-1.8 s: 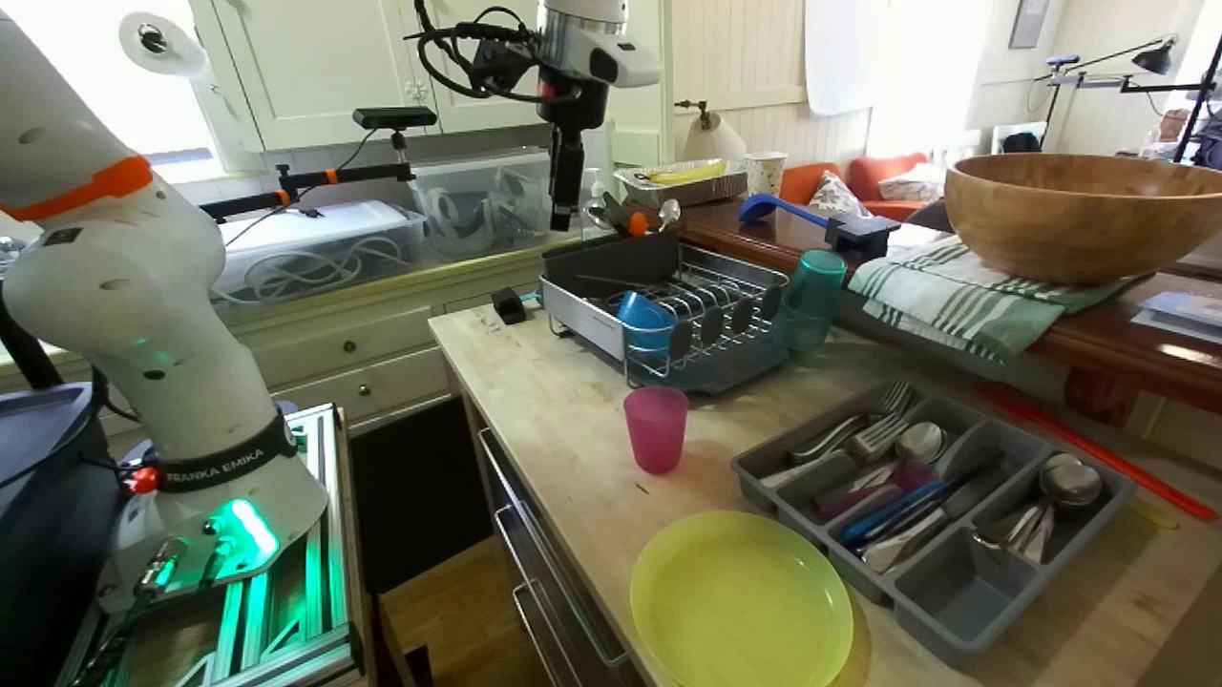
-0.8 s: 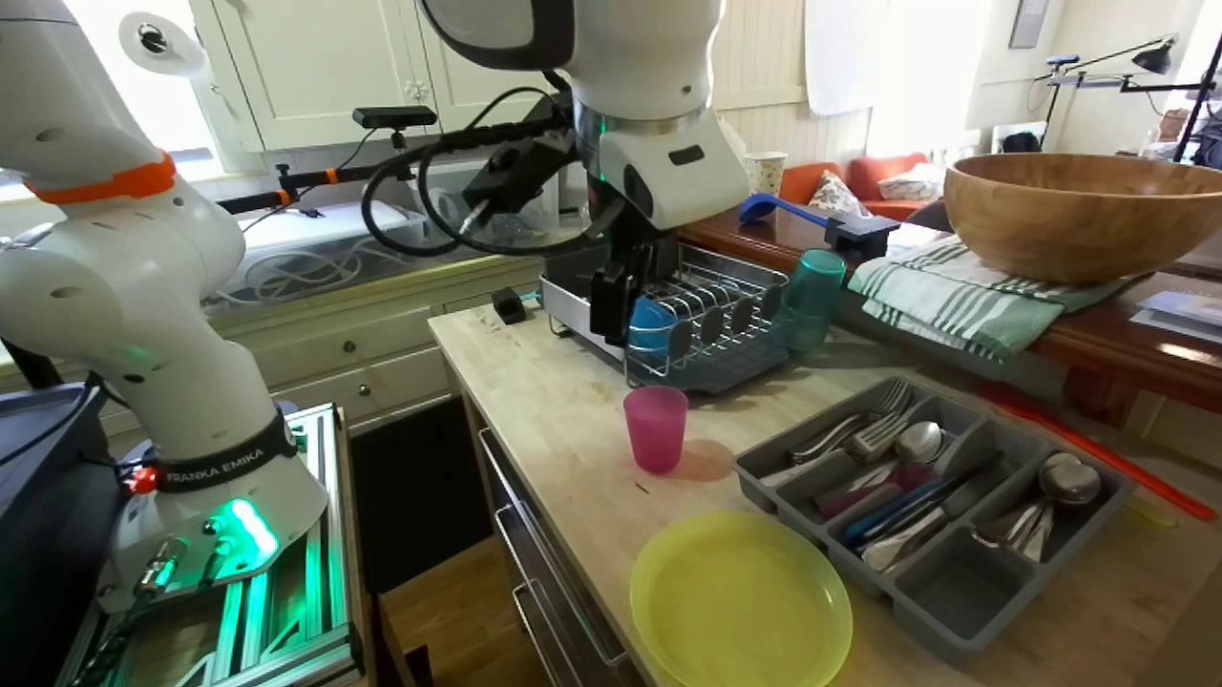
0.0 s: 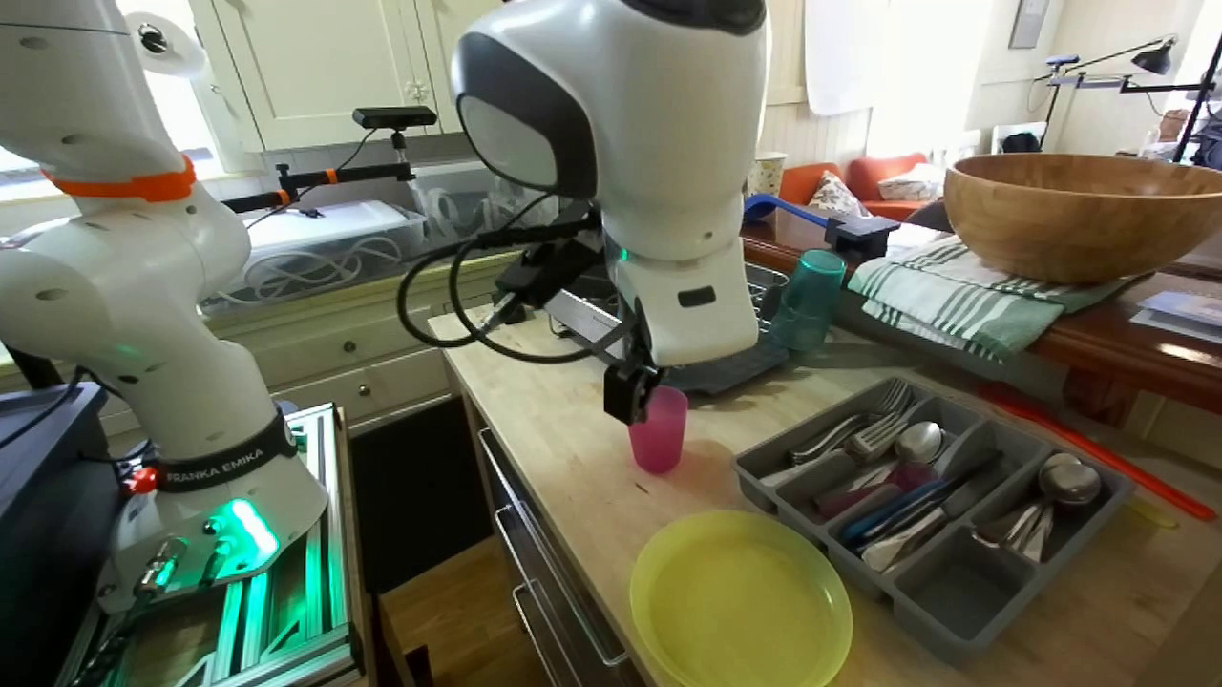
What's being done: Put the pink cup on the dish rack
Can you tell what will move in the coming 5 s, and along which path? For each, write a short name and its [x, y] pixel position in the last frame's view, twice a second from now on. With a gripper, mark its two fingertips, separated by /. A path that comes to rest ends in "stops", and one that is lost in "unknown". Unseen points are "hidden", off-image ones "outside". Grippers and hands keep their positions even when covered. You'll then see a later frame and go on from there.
pink cup: [655, 427] [655, 427] [655, 427] [651, 425] [645, 420] [642, 418] [642, 418] [638, 413] [637, 406] [636, 399] [637, 393]
gripper: [636, 415]/[680, 351] [650, 452]/[694, 389] [657, 468]/[698, 408] [681, 472]/[717, 413] [664, 436]/[697, 382] [644, 448]/[682, 398] [643, 448]/[682, 404] [636, 442]/[674, 402] [632, 432]/[658, 405] [637, 429]/[661, 402] [639, 417]/[658, 390]

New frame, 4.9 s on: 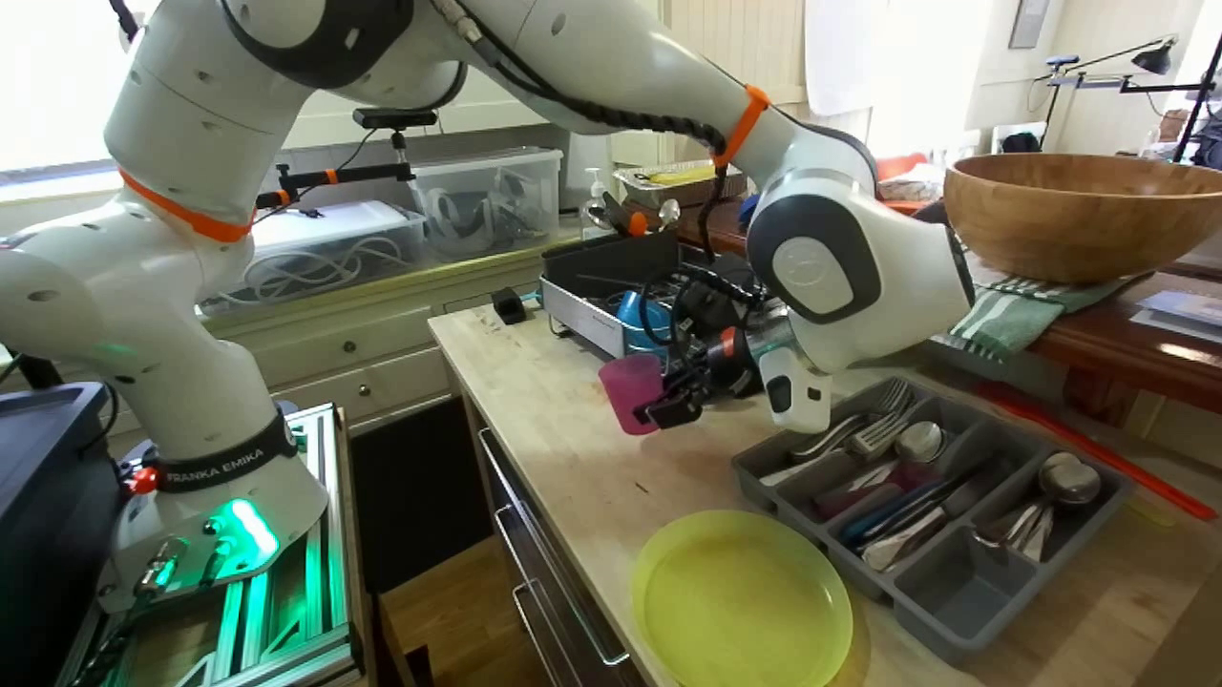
pink cup: [636, 393] [642, 389] [647, 387] [643, 384] [672, 379] [702, 367] [722, 352] [728, 341] [724, 339] [715, 341] [706, 343]
gripper: [637, 419]/[658, 392] [650, 410]/[665, 384] [654, 403]/[667, 376] [650, 397]/[663, 371] [679, 392]/[690, 365] [717, 370]/[721, 344] [731, 352]/[731, 329] [739, 334]/[737, 313] [732, 333]/[729, 313] [725, 329]/[724, 311] [713, 335]/[716, 319]

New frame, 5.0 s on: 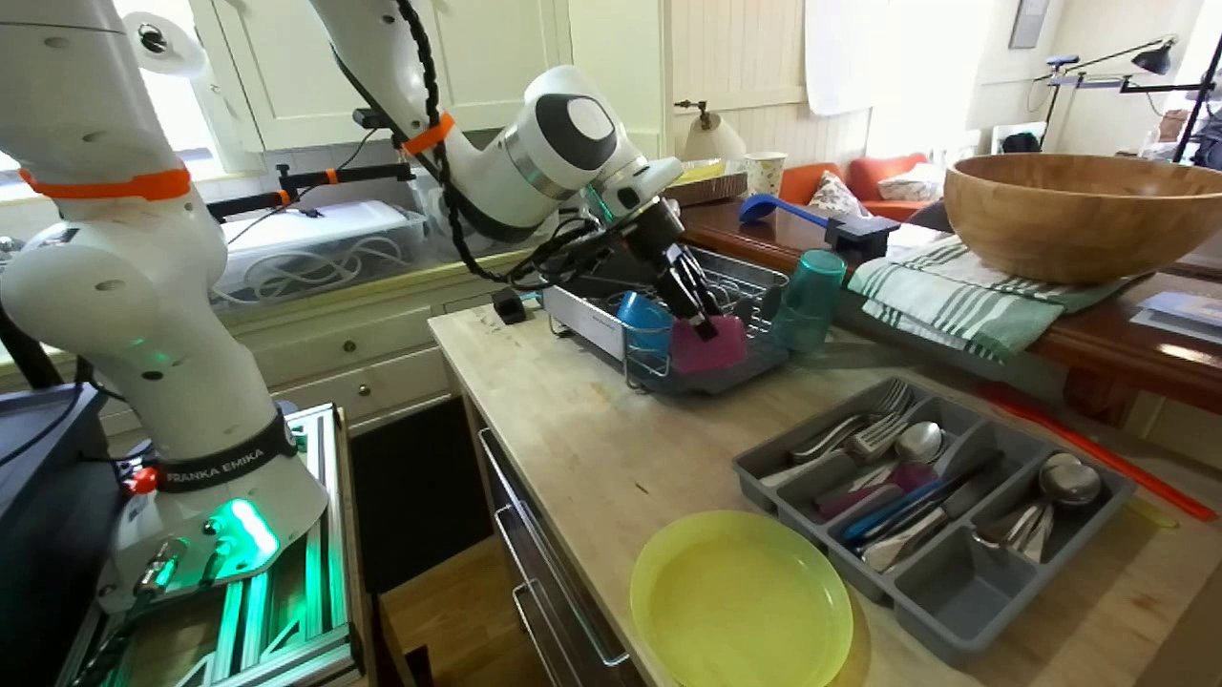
gripper: [713, 335]/[716, 319] [706, 335]/[712, 320] [695, 333]/[708, 320] [684, 328]/[701, 319] [666, 334]/[684, 326] [654, 336]/[681, 327] [651, 335]/[681, 324] [654, 324]/[684, 314] [662, 299]/[692, 284] [659, 269]/[681, 243] [616, 257]/[639, 232]

